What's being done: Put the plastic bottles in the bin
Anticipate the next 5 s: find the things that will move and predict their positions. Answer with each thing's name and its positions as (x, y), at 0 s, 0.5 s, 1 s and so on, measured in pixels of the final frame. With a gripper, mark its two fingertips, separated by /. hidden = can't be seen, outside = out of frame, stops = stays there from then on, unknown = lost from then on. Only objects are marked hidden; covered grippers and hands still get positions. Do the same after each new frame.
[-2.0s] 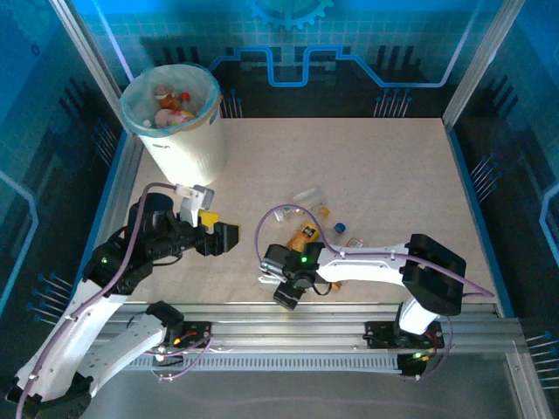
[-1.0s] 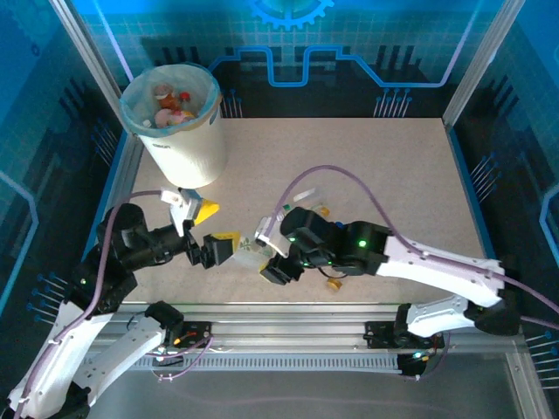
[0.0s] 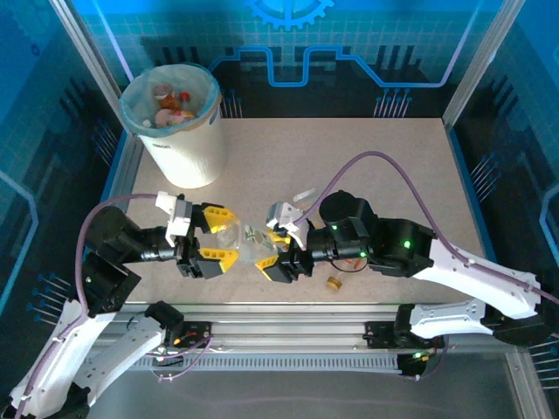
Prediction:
clear bottle with green cap: (248, 242) (224, 175) (175, 73) (181, 83) (187, 92) (188, 94) (192, 93) stops
robot's left gripper: (237, 218)/(238, 248) (210, 160)/(224, 176) (158, 71)/(182, 71) (168, 56)/(188, 57) (171, 61)/(198, 64) (177, 61)/(185, 61) (176, 74)/(190, 73) (178, 99)/(203, 103) (271, 209)/(285, 230) (291, 231)/(305, 255) (284, 224)/(302, 248)
robot's right gripper: (257, 262)/(264, 239) (254, 230)/(275, 191) (244, 168)/(272, 140) (231, 177)/(253, 149) (233, 174)/(256, 148) (239, 174)/(262, 148) (242, 178)/(265, 153) (290, 190)/(322, 184) (349, 253)/(379, 261) (340, 261)/(365, 270) (339, 261)/(358, 269)

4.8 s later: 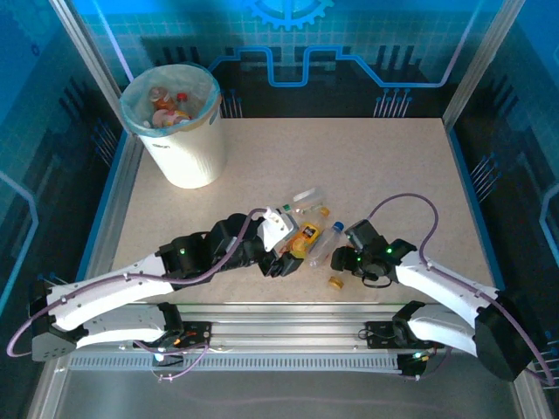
orange-label bottle with gold cap: (346, 264) (351, 259) (357, 230) (314, 228) (288, 221) (212, 141) (160, 79) (175, 96) (179, 100) stops
robot's left gripper: (286, 227)/(302, 251) (282, 218)/(302, 243) (294, 189)/(321, 214) (308, 200)/(328, 216) (289, 200)/(302, 208) (197, 120)/(217, 121) (136, 61)/(157, 56) (148, 65)/(178, 62) (144, 71)/(167, 67) (156, 81)/(183, 80) (241, 180)/(262, 197)
robot's right gripper: (337, 261)/(358, 268) (343, 260)/(359, 266) (350, 236)/(363, 238) (310, 240)/(320, 230) (289, 248)/(303, 230) (259, 223)/(283, 201) (218, 188)/(240, 169) (227, 178)/(247, 164) (223, 174)/(243, 161) (244, 171)/(272, 165) (313, 225)/(344, 228)

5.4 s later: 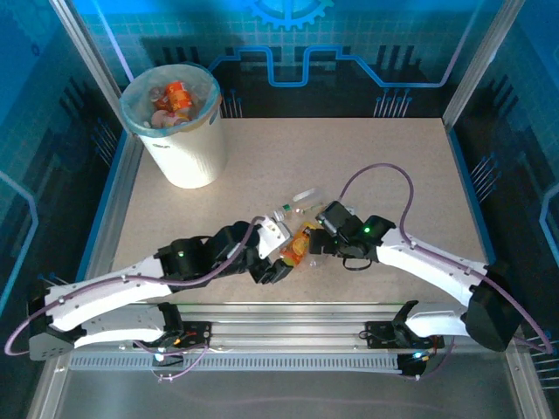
clear bottle with blue cap: (325, 245) (325, 246) (330, 245) (330, 242) (318, 237) (306, 232) (283, 195) (211, 123) (162, 100) (161, 107) (155, 113)
robot's left gripper: (274, 236)/(290, 258) (276, 239)/(293, 261) (272, 236)/(291, 259) (265, 208)/(290, 226) (278, 196)/(301, 206) (287, 196)/(297, 199) (262, 161)/(271, 162) (180, 40)/(193, 39) (137, 61)/(151, 61) (132, 74)/(157, 76) (139, 90)/(162, 89)
robot's right gripper: (317, 241)/(346, 246) (310, 247)/(336, 251) (319, 255)/(338, 258) (333, 247)/(348, 249) (325, 243)/(333, 238) (312, 251)/(318, 242) (295, 217)/(318, 194) (238, 154)/(269, 131) (213, 169)/(238, 145) (215, 172)/(240, 148) (219, 177)/(242, 153)

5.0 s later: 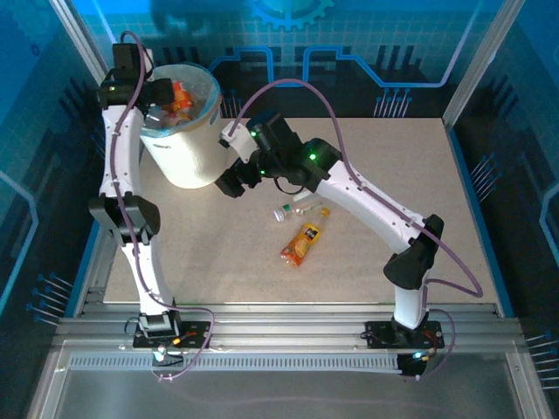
orange juice bottle with yellow cap: (305, 237) (305, 237) (305, 237) (307, 236) (312, 234) (317, 231) (310, 224) (286, 210) (261, 196) (210, 134) (169, 94)
robot's left gripper: (140, 91)/(163, 89) (163, 98)/(184, 93) (161, 89)/(186, 87) (246, 177)/(267, 198) (261, 223)/(278, 248) (249, 211)/(271, 234) (235, 149)/(266, 162) (257, 145)/(275, 151) (261, 145)/(275, 150) (228, 110)/(237, 111) (120, 55)/(128, 48)
robot's right gripper: (219, 177)/(242, 153) (221, 180)/(244, 157) (259, 181)/(291, 172) (292, 232)/(326, 233) (286, 242)/(317, 246) (298, 249)/(316, 252) (298, 216)/(315, 214) (275, 205)/(289, 194) (255, 215)/(266, 202) (235, 192)/(263, 167) (251, 157)/(283, 140)

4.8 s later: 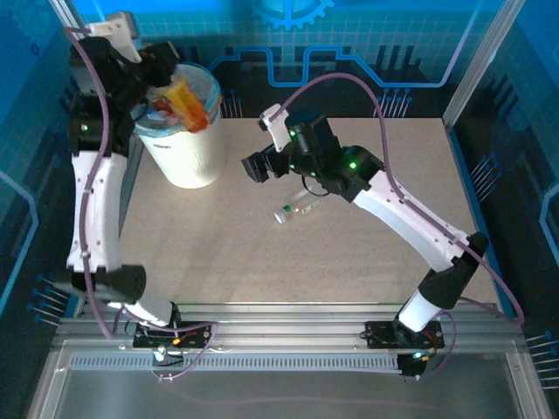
orange juice bottle with yellow cap: (179, 96) (159, 94) (161, 101) (165, 102) (173, 104) (178, 106) (176, 107) (172, 105) stops
clear bottle with white cap: (300, 204) (300, 204) (300, 204) (300, 204) (300, 204) (300, 204) (300, 204) (300, 204) (299, 204) (299, 203) (288, 193)
robot's left gripper: (154, 49)/(165, 46) (122, 85)/(136, 63) (102, 65)/(123, 50) (147, 81)/(166, 75) (164, 87)/(181, 82) (181, 90)/(202, 87) (174, 93)/(195, 89) (164, 88)/(192, 83) (189, 128)/(220, 137) (189, 155)/(220, 169) (208, 143)/(240, 151)
robot's right gripper: (247, 156)/(279, 137) (251, 163)/(281, 147) (248, 165)/(278, 150) (245, 172)/(274, 159) (245, 174)/(274, 161) (245, 175)/(274, 163) (246, 178)/(275, 166) (270, 163)/(303, 163) (285, 188)/(314, 198) (287, 207)/(307, 215) (286, 201)/(302, 203)

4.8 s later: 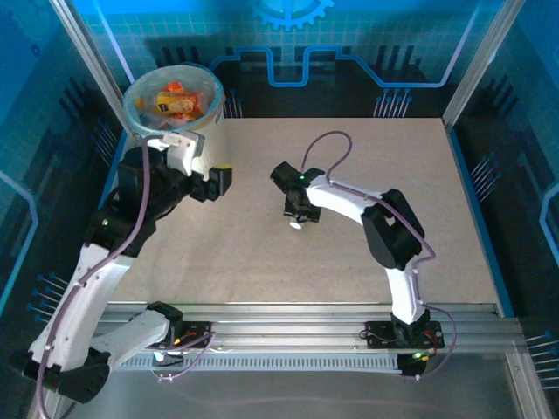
clear bottle with white cap: (301, 202) (269, 180) (233, 181) (207, 152) (181, 124) (165, 107) (162, 107) (166, 108) (178, 107) stops
robot's left gripper: (193, 152)/(226, 165) (226, 148)/(255, 151) (222, 149)/(238, 146) (186, 121)/(201, 115) (127, 85)/(134, 68) (115, 100)/(132, 74) (152, 83)/(172, 73) (148, 83)/(169, 74) (191, 88)/(211, 83) (179, 75)/(201, 67) (149, 86)/(167, 75)
robot's right gripper: (295, 210)/(310, 215) (260, 194)/(276, 191) (229, 202)/(245, 192) (215, 172)/(250, 153) (242, 152)/(280, 140) (249, 158)/(284, 148) (242, 163)/(277, 154) (242, 169)/(277, 159) (241, 170)/(276, 161) (242, 171)/(276, 162) (246, 175)/(280, 165)

